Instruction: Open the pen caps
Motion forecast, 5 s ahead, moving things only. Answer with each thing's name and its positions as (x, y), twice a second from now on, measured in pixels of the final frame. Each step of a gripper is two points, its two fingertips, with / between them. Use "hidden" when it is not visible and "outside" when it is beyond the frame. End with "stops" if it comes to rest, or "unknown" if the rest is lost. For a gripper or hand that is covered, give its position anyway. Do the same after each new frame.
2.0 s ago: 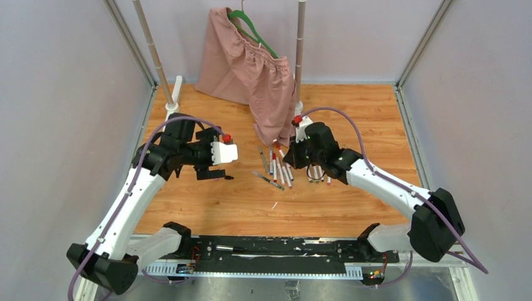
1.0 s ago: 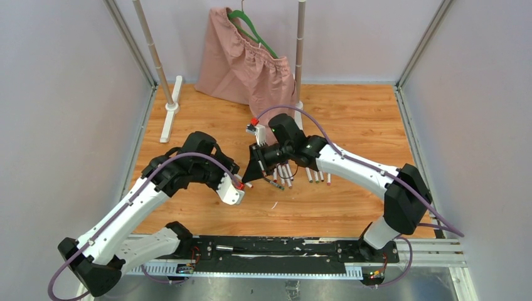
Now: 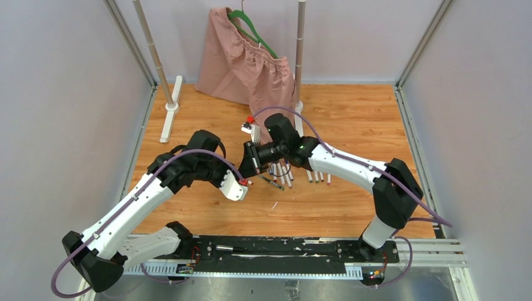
white marker with red-orange tip: (244, 179) (262, 195) (283, 180) hidden (303, 172) stops
white marker with blue tip: (288, 168) hidden (288, 168) (288, 168) (288, 168) (288, 168) (288, 168) (286, 165) (269, 163) (248, 171) (242, 176)
blue pen cap: hidden hidden hidden (285, 159) (285, 159) (285, 159) hidden hidden (263, 155) (242, 162) hidden
robot's left gripper: (229, 165)/(228, 167) (220, 157)/(219, 160) (223, 162)/(222, 164) (226, 165)/(226, 167) (225, 161)/(227, 175) (222, 136)/(229, 154) (217, 142)/(225, 159) (218, 144)/(225, 161) (224, 143)/(224, 166) (236, 161)/(227, 177) (235, 161)/(230, 169)
robot's right gripper: (235, 179)/(236, 179) (256, 196)/(256, 196) (288, 172)/(288, 171) (301, 169)/(302, 169) (301, 170)/(309, 169) (292, 164)/(299, 162) (287, 167)/(294, 165) (291, 167)/(291, 167) (270, 164)/(270, 164) (245, 173)/(245, 173) (238, 175)/(238, 175)

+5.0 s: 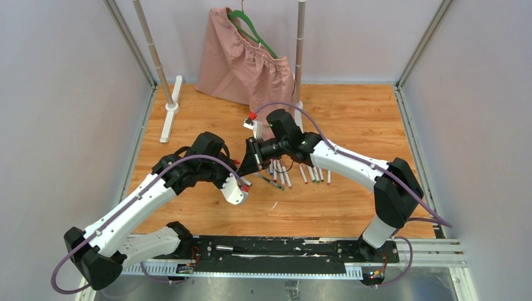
white marker with blue tip: (241, 176) (243, 173) (252, 177) (273, 190) hidden (298, 174) stops
white marker with dusty pink tip: (286, 174) (286, 174) (286, 174) hidden (286, 174) (286, 174) (286, 174) (286, 174) (286, 173) (282, 168) (259, 172)
dusty pink pen cap: (281, 162) (281, 162) hidden hidden (281, 162) (281, 162) (281, 162) hidden hidden (276, 155) (249, 162)
robot's left gripper: (234, 163)/(231, 167) (234, 158)/(233, 160) (240, 157)/(238, 159) (218, 149)/(217, 152) (215, 171)/(215, 174) (219, 170)/(219, 178) (219, 155)/(220, 171) (212, 143)/(218, 163) (211, 144)/(218, 163) (217, 142)/(224, 164) (232, 153)/(228, 177)
robot's right gripper: (238, 175)/(238, 175) (236, 175)/(237, 175) (244, 176)/(244, 176) (270, 193)/(270, 193) (293, 178)/(294, 177) (294, 175)/(299, 174) (295, 173)/(300, 172) (286, 175)/(292, 173) (286, 177)/(291, 175) (288, 171)/(288, 171) (257, 173)/(257, 173)

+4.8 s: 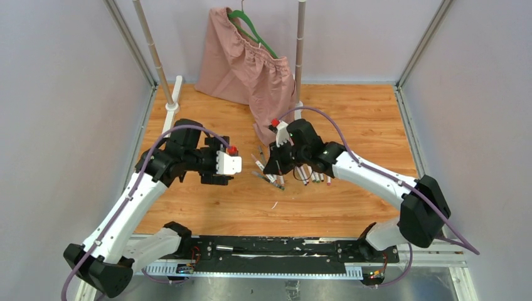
white marker with dusty pink tip: (263, 168) (250, 180) (245, 178) (245, 174) (256, 177) (282, 179) hidden (296, 174) stops
dusty pink pen cap: (254, 158) (239, 171) hidden hidden hidden hidden hidden hidden hidden (232, 170) (232, 170)
robot's left gripper: (227, 148)/(226, 174) (235, 159)/(227, 180) (231, 168)/(230, 171) (229, 167)/(228, 170) (235, 164)/(235, 166) (213, 157)/(213, 160) (223, 169)/(223, 171) (223, 167)/(225, 177) (223, 157)/(227, 172) (217, 144)/(225, 160) (217, 144)/(225, 160)
robot's right gripper: (265, 171)/(265, 171) (250, 180)/(250, 180) (243, 180)/(243, 179) (240, 180)/(240, 180) (249, 180)/(249, 179) (280, 187)/(281, 187) (296, 177)/(298, 177) (293, 175)/(301, 173) (284, 167)/(291, 165) (282, 172)/(287, 170) (281, 170)/(286, 169)

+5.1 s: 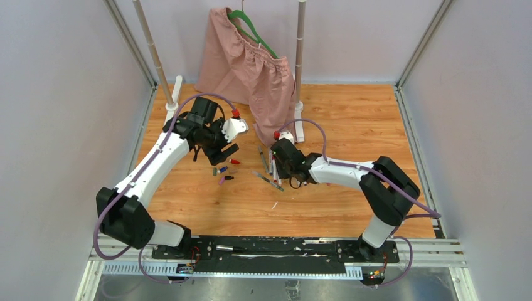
white marker with peach tip: (278, 170) (277, 170) (276, 169) (266, 179) (251, 184) (247, 182) (246, 178) (252, 177) (266, 180) (284, 181) (294, 174)
peach pen cap: hidden hidden (269, 158) (258, 168) hidden hidden hidden hidden hidden hidden hidden
robot's left gripper: (217, 144)/(225, 160) (217, 144)/(225, 160) (222, 153)/(228, 175) (234, 154)/(230, 182) (239, 163)/(232, 181) (236, 169)/(234, 175) (232, 170)/(232, 171) (231, 167)/(231, 169) (218, 153)/(218, 155) (216, 157)/(216, 159) (220, 168)/(220, 170)
robot's right gripper: (280, 171)/(285, 169) (279, 174)/(283, 172) (284, 170)/(284, 170) (265, 180)/(265, 180) (250, 184)/(250, 184) (245, 183)/(245, 183) (238, 178)/(241, 177) (240, 178)/(240, 178) (262, 191)/(263, 191) (282, 180)/(282, 180) (292, 173)/(292, 173)

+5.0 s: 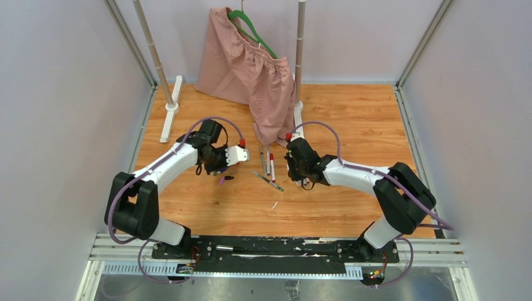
white marker with red tip: (273, 167) (273, 167) (273, 167) (273, 167) (273, 167) (273, 166) (276, 159) (253, 168) (242, 181) (240, 180) (243, 173)
red pen cap: (272, 156) (272, 156) (272, 156) hidden hidden hidden hidden (241, 159) (231, 174) hidden hidden
thin grey-green pen: (263, 159) (263, 159) (263, 159) (263, 159) (263, 159) (254, 160) (243, 167) (243, 167) (243, 167) (243, 167) hidden
robot's left gripper: (220, 168)/(220, 170) (220, 169)/(222, 174) (216, 155)/(220, 166) (198, 144)/(211, 162) (195, 143)/(210, 159) (194, 143)/(210, 159) (203, 143)/(215, 162) (220, 152)/(221, 178) (228, 156)/(222, 178) (226, 171)/(225, 173) (226, 164)/(225, 167)
robot's right gripper: (292, 173)/(292, 173) (290, 172)/(297, 170) (287, 164)/(295, 162) (269, 167)/(276, 164) (271, 167)/(275, 166) (272, 168)/(273, 168) (278, 160)/(278, 160) (255, 168)/(255, 168) (240, 182)/(240, 182) (236, 182)/(237, 181) (231, 179)/(232, 179)

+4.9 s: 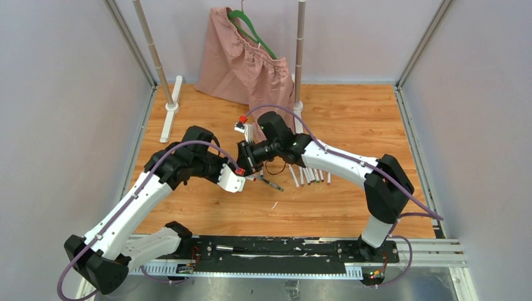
white marker with red tip: (241, 173) (259, 176) (275, 178) (283, 177) (290, 177) stops
robot's left gripper: (226, 164)/(225, 167) (221, 156)/(220, 159) (208, 158)/(208, 160) (202, 177)/(202, 179) (204, 180)/(205, 184) (205, 170)/(208, 179) (192, 154)/(200, 164) (191, 152)/(202, 165) (192, 152)/(202, 165) (192, 153)/(202, 166) (199, 157)/(207, 172)
robot's right gripper: (231, 179)/(232, 179) (248, 186)/(249, 186) (275, 176)/(277, 175) (284, 172)/(288, 171) (286, 172)/(290, 171) (281, 162)/(287, 159) (255, 161)/(263, 157) (259, 166)/(266, 162) (246, 168)/(253, 162) (242, 170)/(245, 168) (245, 168)/(245, 168)

